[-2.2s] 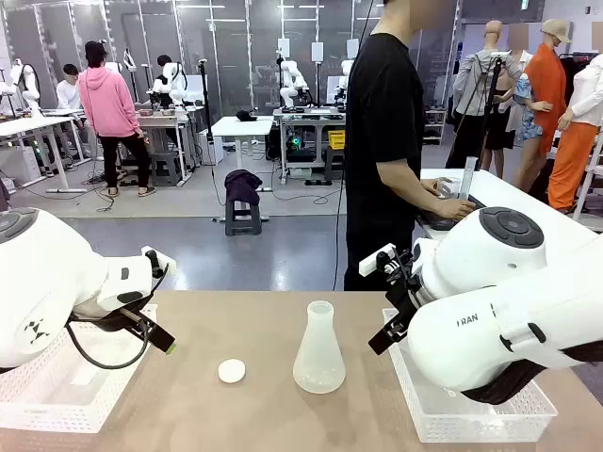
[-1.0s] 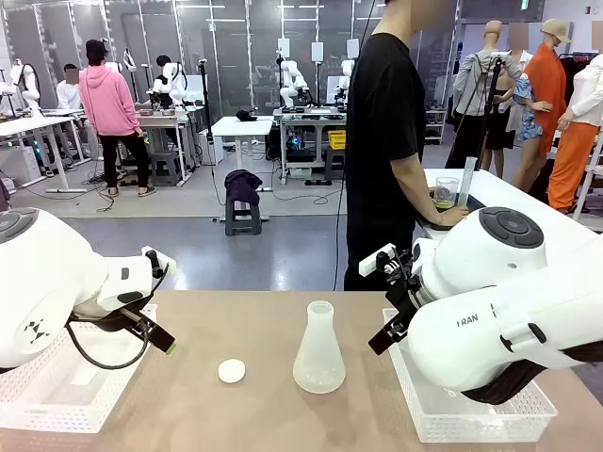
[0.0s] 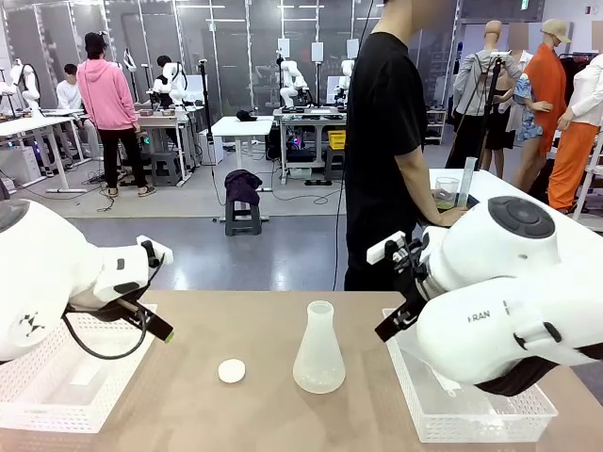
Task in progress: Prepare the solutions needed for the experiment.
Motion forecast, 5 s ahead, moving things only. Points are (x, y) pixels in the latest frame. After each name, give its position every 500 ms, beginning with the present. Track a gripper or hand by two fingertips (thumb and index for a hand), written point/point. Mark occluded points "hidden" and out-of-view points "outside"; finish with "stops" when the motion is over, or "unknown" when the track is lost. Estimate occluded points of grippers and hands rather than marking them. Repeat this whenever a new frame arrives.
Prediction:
plastic graduated cylinder: (466, 186) hidden hidden hidden (454, 184) (399, 184) (336, 184) (276, 186) (258, 200) (254, 213) (250, 225)
clear plastic beaker: (446, 193) hidden hidden hidden (440, 191) (424, 191) (396, 193) (339, 200) (332, 216) (331, 231) (331, 246)
hand on the left: (462, 209)/(469, 214) (460, 209)/(468, 214) (458, 203)/(466, 209) (456, 197)/(465, 203) (452, 196)/(460, 202) (399, 196)/(405, 203) (338, 196)/(341, 204) (280, 197)/(280, 205) (268, 209)/(261, 220) (264, 223)/(256, 234) (260, 237)/(250, 249)
hand on the right: (432, 194)/(441, 190) (432, 192)/(442, 189) (434, 184)/(445, 183) (436, 177)/(447, 177) (432, 181)/(443, 182) (415, 178)/(429, 179) (389, 175)/(406, 179) (342, 179)/(356, 186) (338, 193)/(352, 199) (339, 205)/(353, 214) (340, 218)/(354, 228)
robot's left gripper: (168, 338)/(137, 318) (162, 294)/(126, 274) (154, 291)/(116, 269) (158, 289)/(120, 271) (163, 254)/(133, 267) (147, 242)/(134, 271) (152, 256)/(146, 284) (156, 261)/(153, 286) (147, 253)/(154, 286) (153, 268)/(159, 301) (147, 261)/(152, 293)
robot's right gripper: (416, 313)/(383, 336) (435, 278)/(392, 300) (443, 268)/(399, 295) (445, 262)/(399, 285) (434, 259)/(389, 251) (406, 263)/(375, 234) (405, 281)/(386, 243) (404, 283)/(385, 245) (400, 289)/(385, 248) (399, 289)/(384, 248) (404, 292)/(385, 259)

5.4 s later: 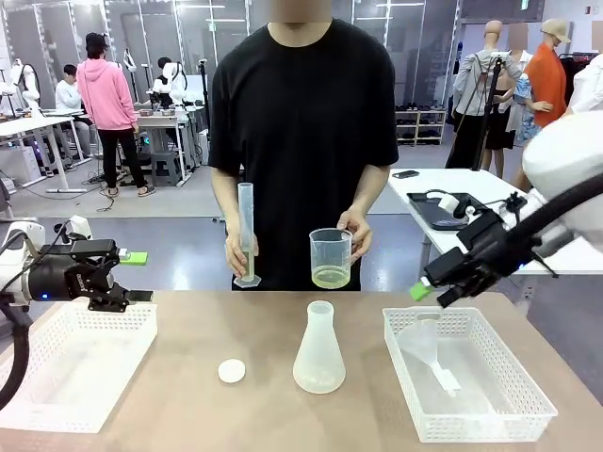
plastic graduated cylinder: (247, 235) (237, 237) (232, 244) (233, 242) (237, 241) (243, 242) (251, 244) stops
clear plastic beaker: (331, 258) (333, 256) (331, 246) (327, 244) (322, 254) (320, 262) (327, 260) stops
hand on the left: (257, 249)/(246, 261) (249, 250)/(237, 262) (243, 256)/(236, 269) (246, 254)/(238, 267) (250, 254)/(242, 265) (256, 256)/(246, 265) (262, 256)/(254, 267) (267, 256)/(258, 266) stops
hand on the right: (340, 228)/(354, 240) (340, 225)/(355, 236) (334, 217)/(351, 223) (331, 215)/(347, 221) (328, 224)/(343, 233) (329, 230)/(343, 242) (336, 229)/(350, 241) stops
robot's right gripper: (441, 303)/(416, 294) (453, 273)/(433, 281) (457, 277)/(436, 283) (442, 271)/(437, 291) (418, 282)/(425, 305) (419, 283)/(427, 305) (426, 308)/(441, 328) (421, 317)/(440, 335) (418, 324)/(438, 340) (420, 332)/(434, 340) (428, 341)/(431, 343)

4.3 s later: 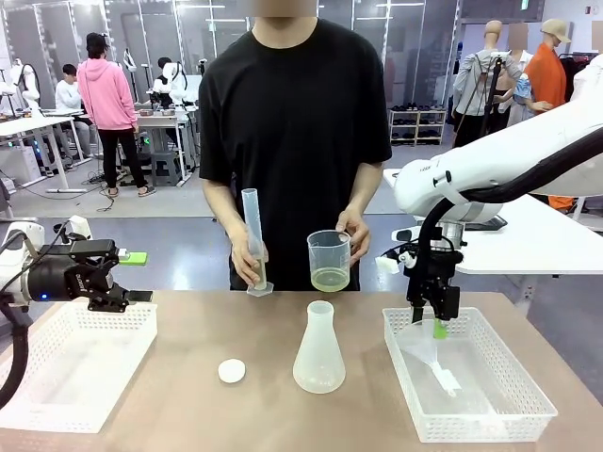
clear plastic funnel: (424, 349) (424, 349) (423, 345) (423, 335) (422, 296) (419, 261) (416, 245) (416, 246) (398, 246) (358, 248) (325, 254)
robot's right gripper: (418, 328)/(436, 339) (425, 339)/(432, 343) (429, 339)/(431, 340) (429, 334)/(430, 334) (424, 290)/(425, 291) (426, 251)/(427, 253) (424, 246)/(425, 248) (425, 247)/(425, 249) (416, 248)/(417, 250) (368, 247)/(369, 249) (336, 256)/(337, 258)

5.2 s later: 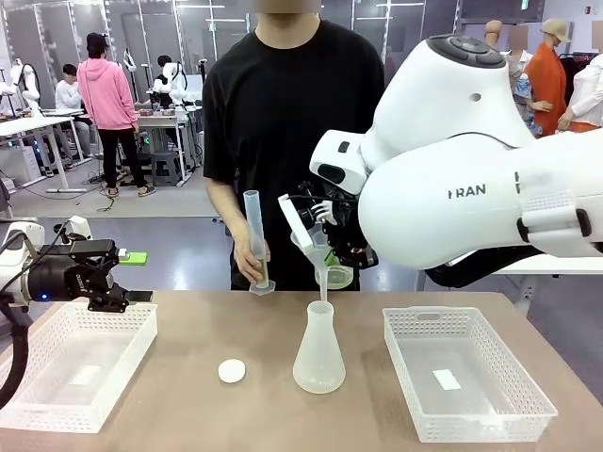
clear plastic funnel: (316, 256) (311, 265) (312, 275) (314, 286) (316, 295) (318, 298) stops
robot's right gripper: (329, 258)/(330, 260) (322, 269)/(323, 271) (321, 280)/(322, 283) (323, 291)/(324, 293) (323, 299)/(324, 301) (322, 298)/(327, 311) (326, 299)/(336, 321) (326, 301)/(336, 323) (326, 301)/(336, 323) (325, 292)/(335, 315) (325, 271)/(334, 294)

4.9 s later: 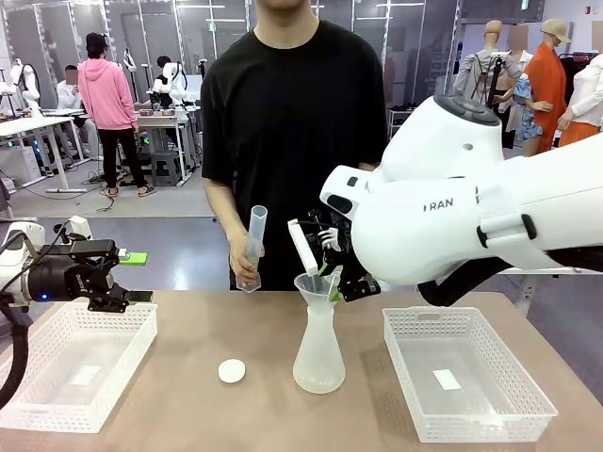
plastic graduated cylinder: (253, 249) (255, 244) (262, 246) (263, 247) (264, 246) (265, 245) (265, 243) (266, 237) stops
clear plastic beaker: (339, 254) (352, 245) (358, 243) (358, 247) (358, 249) (359, 250) (359, 249) (358, 247) (355, 247) (355, 247) (356, 234)
hand on the left: (263, 252)/(253, 269) (252, 234)/(249, 256) (257, 236)/(252, 260) (259, 236)/(252, 259) (259, 234)/(251, 255) (259, 232)/(249, 252) (260, 229)/(248, 249) (264, 223)/(249, 242) (269, 215)/(251, 233) (269, 215)/(250, 233) (261, 221)/(253, 242)
hand on the right: (346, 224)/(360, 235) (352, 215)/(367, 223) (359, 207)/(369, 213) (352, 214)/(364, 218) (345, 218)/(360, 220) (340, 222)/(353, 222) (336, 222)/(348, 221) (328, 222)/(339, 220) (319, 225)/(329, 222) (319, 225)/(329, 222) (342, 201)/(353, 202)
robot's right gripper: (324, 274)/(333, 297) (352, 282)/(362, 305) (396, 273)/(393, 286) (398, 274)/(392, 286) (417, 280)/(405, 283) (423, 296)/(411, 281) (422, 279)/(415, 258) (431, 282)/(427, 260) stops

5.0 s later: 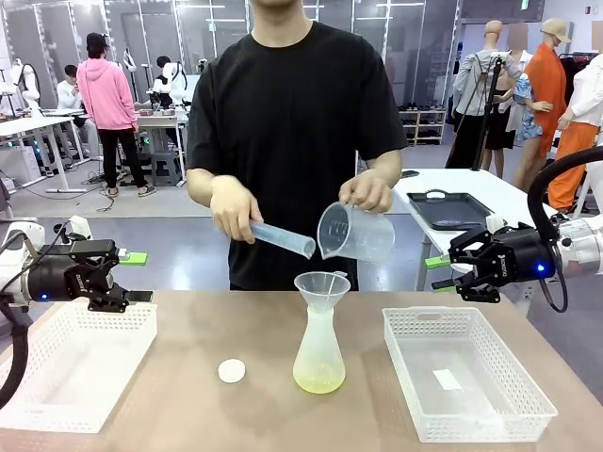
plastic graduated cylinder: (267, 233) (248, 234) (253, 233) (243, 238) (253, 236) (307, 227) (392, 252) (413, 301) (418, 305) stops
clear plastic beaker: (356, 234) (348, 251) (348, 256) (337, 244) (342, 245) (405, 244) (457, 287) (459, 328) (458, 333) stops
hand on the left: (261, 221)/(253, 242) (245, 248)/(255, 262) (250, 243)/(257, 259) (242, 249)/(249, 262) (254, 248)/(260, 261) (312, 233)/(317, 250) (397, 257)/(401, 278) (415, 306)/(412, 326) (394, 300)/(394, 323) (327, 297)/(324, 316) (261, 294)/(255, 309)
hand on the right: (342, 201)/(353, 202) (358, 222)/(367, 229) (354, 221)/(367, 230) (344, 218)/(358, 224) (349, 217)/(363, 223) (404, 216)/(416, 217) (449, 254)/(470, 258) (466, 295)/(486, 303) (456, 295)/(481, 304) (411, 283)/(429, 291) (367, 272)/(376, 278)
robot's right gripper: (432, 286)/(427, 264) (432, 286)/(427, 264) (432, 286)/(427, 264) (432, 286)/(427, 264) (432, 283)/(426, 262) (440, 266)/(426, 256) (438, 262)/(420, 260) (439, 264)/(421, 263) (434, 268)/(415, 266) (402, 295)/(379, 292) (390, 294)/(365, 289)

